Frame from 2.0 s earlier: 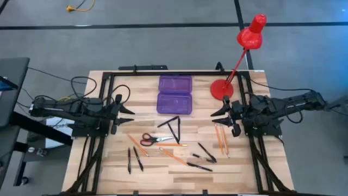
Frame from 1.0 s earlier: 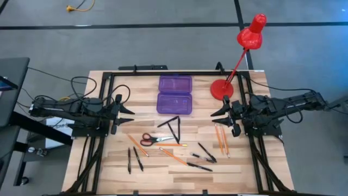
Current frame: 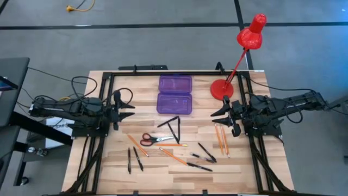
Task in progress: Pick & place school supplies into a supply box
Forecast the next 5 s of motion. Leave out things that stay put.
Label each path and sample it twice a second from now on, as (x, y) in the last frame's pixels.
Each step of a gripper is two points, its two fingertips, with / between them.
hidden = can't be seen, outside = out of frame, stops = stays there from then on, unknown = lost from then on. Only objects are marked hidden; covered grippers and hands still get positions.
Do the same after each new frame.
robot's left gripper: (135, 108)/(135, 113) (140, 112)/(139, 116) (143, 105)/(142, 108) (143, 108)/(143, 111) (144, 126)/(144, 130) (141, 125)/(142, 130) (141, 116)/(142, 121) stops
robot's right gripper: (212, 121)/(211, 116) (212, 120)/(211, 116) (213, 117)/(212, 114) (205, 112)/(203, 110) (189, 121)/(188, 119) (201, 118)/(202, 117) (228, 128)/(230, 128) (218, 134)/(223, 133) (216, 137)/(220, 135) stops

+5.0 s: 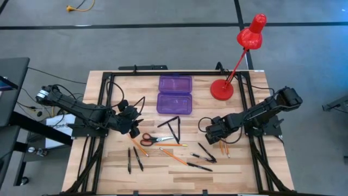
orange pencil: (219, 139) (220, 139) (218, 137) (202, 124) (189, 99) (177, 96) (178, 103) (177, 107) stops
orange pencil: (226, 142) (230, 138) (237, 135) (240, 133) stops
robot's left gripper: (141, 115)/(143, 119) (141, 114)/(143, 118) (141, 113)/(143, 117) (141, 113)/(143, 117) (141, 112)/(143, 117) (141, 112)/(143, 116) (140, 111)/(143, 115) (142, 113)/(145, 117) (159, 120)/(160, 124) (160, 122)/(161, 126) (160, 123)/(161, 128)
robot's right gripper: (217, 138)/(220, 137) (218, 138)/(219, 137) (212, 138)/(212, 138) (198, 123)/(198, 123) (188, 96)/(188, 96) (174, 97)/(174, 97) (176, 103)/(176, 102) (178, 106)/(180, 101) (190, 114)/(192, 109) (196, 114)/(198, 109) (196, 112)/(199, 107)

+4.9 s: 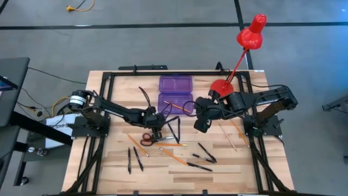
black pen: (168, 121) (168, 121) (167, 122) (167, 121) (167, 122) (168, 123) (168, 124) (168, 125) (168, 125) (169, 115) (170, 99)
black pen: (179, 129) (179, 129) (186, 136) stops
robot's left gripper: (160, 123)/(161, 127) (160, 124)/(161, 126) (160, 125)/(160, 125) (160, 119)/(160, 119) (160, 120)/(161, 123) (162, 122)/(163, 126) (161, 126)/(161, 128) (159, 127)/(159, 127) (159, 126)/(159, 126) (164, 114)/(164, 114) (169, 98)/(169, 98)

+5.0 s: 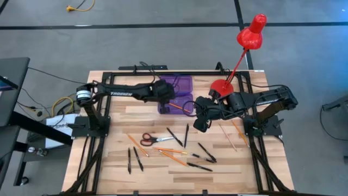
black pen: (175, 137) (175, 137) (175, 137) (175, 137) (175, 137) (175, 137) (175, 137) (175, 134) (174, 131) (174, 129) hidden
black pen: (186, 136) (186, 136) (186, 136) (186, 136) (186, 136) (186, 136) (186, 136) (184, 134) (180, 132) stops
robot's left gripper: (169, 98)/(169, 98) (164, 99)/(164, 105) (152, 102)/(154, 109) (138, 107)/(141, 114) (136, 110)/(140, 116) (136, 115)/(139, 122) (136, 115)/(139, 122) (135, 115)/(139, 122) (136, 113)/(139, 120) stops
robot's right gripper: (196, 112)/(199, 107) (197, 114)/(198, 108) (187, 135)/(185, 132) (186, 139)/(183, 137) (188, 135)/(186, 132) (187, 135)/(185, 133) (186, 136)/(183, 133) (185, 137)/(183, 135) (185, 138)/(185, 138) (186, 138)/(186, 137) (182, 115)/(182, 115)

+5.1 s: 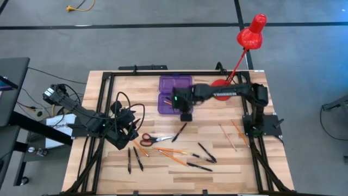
black pen: (138, 158) (138, 158) (138, 158) (138, 158) (138, 158) (138, 158) (138, 158) (139, 158) (145, 150) (151, 141) (158, 132)
robot's left gripper: (136, 112)/(140, 118) (136, 112)/(140, 119) (135, 118)/(137, 125) (141, 142)/(139, 149) (141, 151)/(137, 157) (140, 154)/(137, 157) (139, 153)/(136, 157) (139, 152)/(137, 155) (139, 154)/(138, 155) (143, 148)/(143, 148) (155, 131)/(155, 131)
robot's right gripper: (180, 108)/(180, 108) (177, 101)/(177, 101) (178, 104)/(179, 99) (180, 112)/(180, 107) (194, 113)/(194, 108) (195, 112)/(195, 106) (195, 112)/(195, 106) (196, 112)/(196, 106) (197, 112)/(197, 106) (199, 111)/(199, 106) (202, 112)/(202, 107)

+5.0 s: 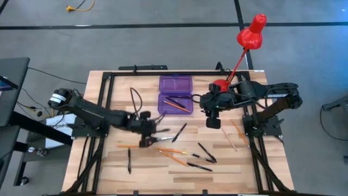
black pen: (179, 132) (179, 132) (179, 132) (179, 132) (179, 132) (179, 132) (179, 132) (179, 132) (178, 129) (176, 125) (174, 122)
black pen: (158, 132) (163, 122) (168, 112) (172, 105) (173, 105) stops
robot's left gripper: (155, 131)/(155, 131) (165, 104)/(165, 104) (171, 101)/(171, 103) (167, 103)/(167, 108) (157, 110)/(157, 114) (143, 123)/(144, 127) (134, 130)/(136, 134) (132, 128)/(134, 133) (132, 127)/(134, 132) (132, 126)/(134, 130) (133, 124)/(135, 128)
robot's right gripper: (202, 112)/(202, 107) (203, 113)/(203, 108) (203, 115)/(203, 110) (199, 120)/(199, 115) (186, 133)/(184, 129) (180, 135)/(178, 131) (182, 135)/(180, 132) (181, 133)/(179, 130) (182, 135)/(181, 133) (183, 134)/(183, 134) (185, 125)/(185, 125)

